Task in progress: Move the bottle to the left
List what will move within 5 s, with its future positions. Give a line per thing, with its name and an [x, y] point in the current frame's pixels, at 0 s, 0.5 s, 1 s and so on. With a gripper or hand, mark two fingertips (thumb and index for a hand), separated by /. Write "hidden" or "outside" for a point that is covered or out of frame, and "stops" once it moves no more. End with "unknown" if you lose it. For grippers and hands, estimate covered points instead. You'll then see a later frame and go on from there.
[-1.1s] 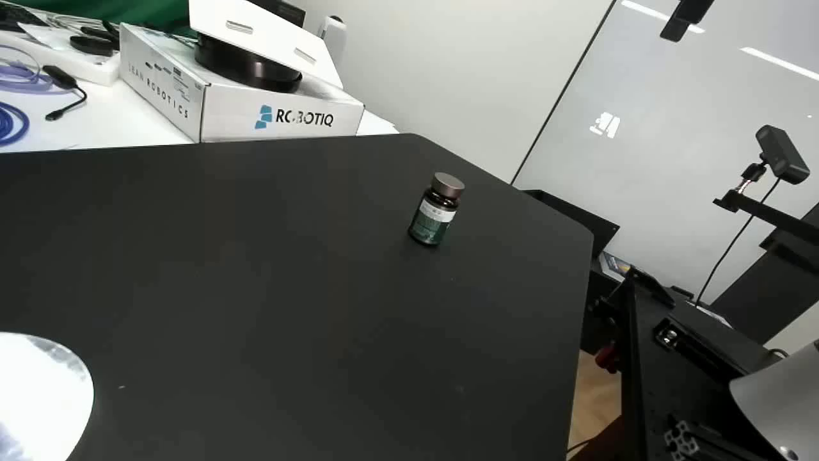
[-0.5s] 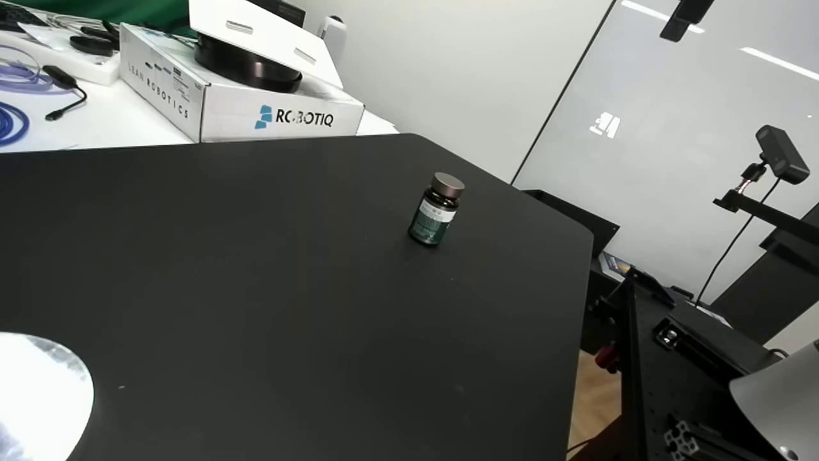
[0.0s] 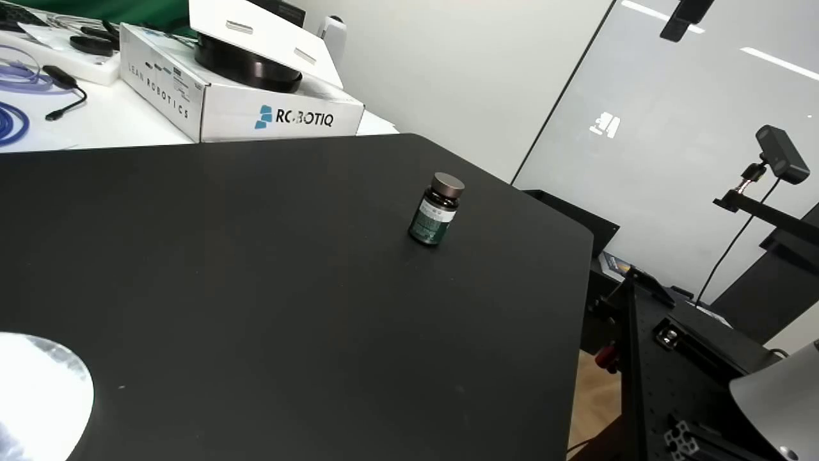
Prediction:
human hand: outside outside [806, 274]/[796, 266] [791, 279]/[790, 284] [782, 282]/[791, 300] [807, 277]/[815, 287] outside [812, 298]/[815, 312] stops
gripper: [667, 37]/[683, 20] [663, 36]/[679, 21] [555, 55]/[549, 45] [491, 84]/[475, 77] [483, 122]/[466, 122] [483, 134]/[466, 135] [472, 145]/[454, 148] [460, 163]/[442, 169] [458, 171]/[440, 179] [450, 182]/[437, 189] [447, 182]/[436, 188]

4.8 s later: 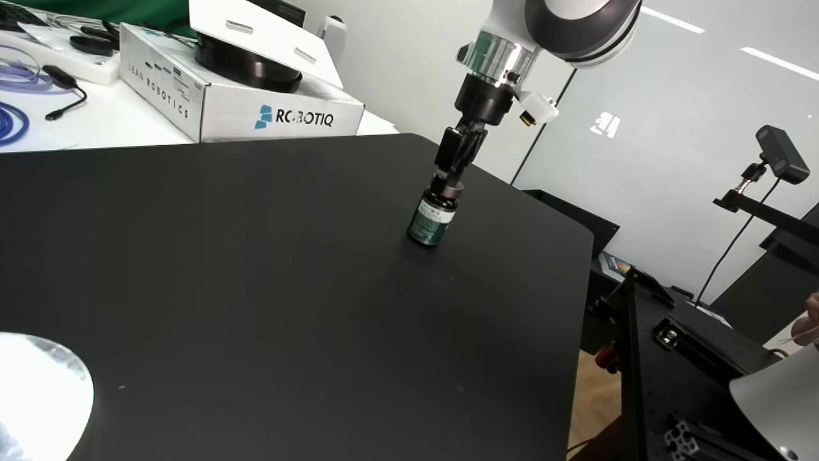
dark bottle with green label: [435, 211] [419, 187] [383, 146] [357, 144] [352, 146] [347, 150] [327, 157] [285, 164] [255, 171] [245, 174] [243, 173]
gripper: [449, 183]/[437, 190] [434, 159]/[422, 165] [398, 112]/[386, 118] [367, 102]/[357, 110] [359, 104]/[351, 113] [359, 104]/[351, 114] [338, 123]/[328, 133] [295, 131]/[281, 142] [261, 131]/[245, 145] [253, 135]/[236, 149] [247, 82]/[216, 97]

